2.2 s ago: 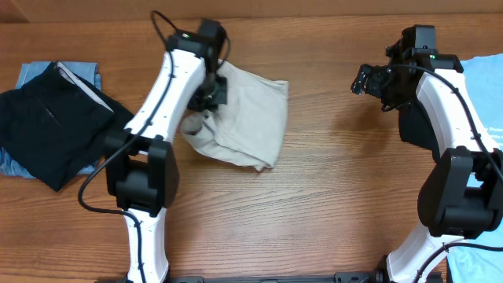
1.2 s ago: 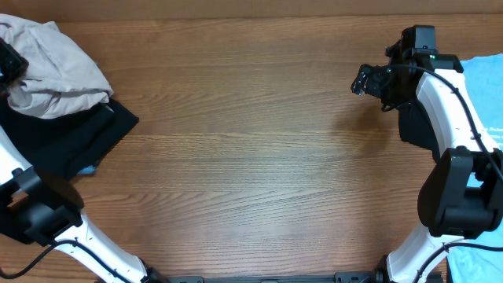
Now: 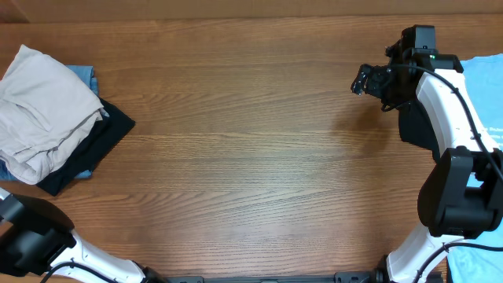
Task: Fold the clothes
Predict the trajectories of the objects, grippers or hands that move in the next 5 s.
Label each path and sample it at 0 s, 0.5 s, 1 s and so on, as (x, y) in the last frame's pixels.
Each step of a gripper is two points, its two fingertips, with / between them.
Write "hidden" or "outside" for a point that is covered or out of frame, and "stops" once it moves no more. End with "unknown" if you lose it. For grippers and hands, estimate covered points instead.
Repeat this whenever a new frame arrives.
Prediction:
robot's left gripper: outside outside outside (47, 83)/(74, 50) (73, 74)/(102, 44) stops
robot's right gripper: (352, 88)/(385, 100) (352, 88)/(385, 100) (352, 88)/(385, 100) (352, 88)/(385, 100) (352, 88)/(385, 100) (367, 65)/(404, 77) (389, 141)/(444, 122) (363, 159)/(407, 144) (354, 159)/(392, 147) (354, 158)/(391, 153) (354, 159)/(390, 158)

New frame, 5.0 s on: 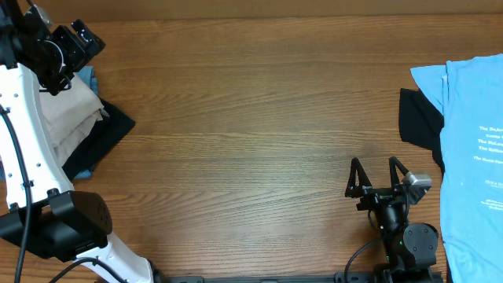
robot's left gripper: (73, 75)/(102, 45) (73, 75)/(102, 45) (22, 72)/(66, 38) (82, 126)/(125, 107) (124, 147)/(162, 140) (131, 168)/(166, 160) (129, 171)/(166, 163) stops

